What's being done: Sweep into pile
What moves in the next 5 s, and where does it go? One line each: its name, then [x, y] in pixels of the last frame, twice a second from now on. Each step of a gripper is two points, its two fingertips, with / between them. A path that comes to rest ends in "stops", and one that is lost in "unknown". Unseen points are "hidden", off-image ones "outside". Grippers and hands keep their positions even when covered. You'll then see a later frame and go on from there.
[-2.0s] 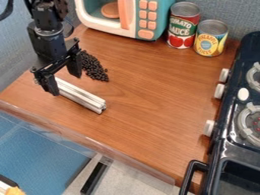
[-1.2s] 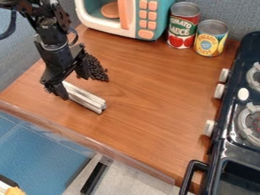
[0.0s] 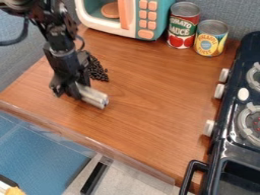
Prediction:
silver aluminum bar: [80, 90] [71, 60] [59, 52] [47, 44] [45, 43] [48, 45] [47, 44] [45, 47] [45, 48] [46, 49] [47, 49]
black robot gripper: [77, 99]/[87, 89] [70, 69]/[80, 59] [58, 62]/[69, 54] [46, 55]/[58, 49] [41, 54]/[55, 50] [43, 55]/[56, 55] [40, 51]/[54, 53] [37, 53]/[50, 55] [37, 53]/[50, 55] [37, 53]/[50, 56] [38, 54]/[51, 57]

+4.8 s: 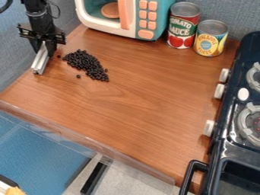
silver aluminum bar: [46, 49] [48, 50] [56, 52] [64, 53] [65, 52] [68, 52] [76, 55] [87, 58] [93, 63] [99, 67] [97, 67]
pile of dark beans: [86, 65] [86, 65] [87, 65] [87, 65] [88, 65] [88, 65] [92, 65] [100, 68] [106, 72] [113, 75] [116, 77]
black robot gripper: [38, 53]/[51, 57] [39, 54]/[52, 57] [47, 56]/[60, 60] [55, 57]/[68, 62] [57, 55]/[70, 60] [60, 55]/[73, 60] [68, 57]/[80, 62] [79, 61]/[92, 65] [85, 65]/[98, 69] [91, 69]/[104, 73] [89, 69]/[102, 73]

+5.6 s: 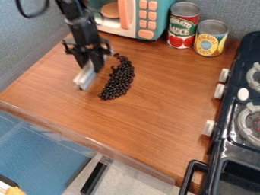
silver aluminum bar: [93, 66] [79, 66] [64, 66] [76, 83] [87, 99] [94, 102] [101, 91] [107, 81] [112, 73] [111, 73] [110, 73]
pile of dark beans: [119, 79] [119, 79] [119, 79] [119, 79] [119, 79] [120, 78] [121, 75] [124, 72] [128, 68] [129, 68] [130, 68]
black robot gripper: [83, 68]/[97, 72] [71, 73]/[86, 74] [59, 79]/[76, 75] [71, 95]/[87, 90] [83, 112]/[98, 104] [91, 114]/[104, 105] [98, 100]/[109, 90] [104, 89]/[114, 79] [110, 80]/[118, 70] [109, 80]/[117, 70] [108, 80]/[115, 70]

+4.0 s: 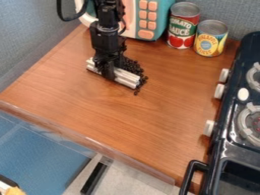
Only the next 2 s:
silver aluminum bar: [112, 73] [111, 73] [110, 73] [107, 77] [103, 83]
black robot gripper: [110, 80]/[118, 70] [109, 80]/[117, 70] [108, 80]/[115, 70] [105, 84]/[114, 74] [102, 91]/[112, 80]

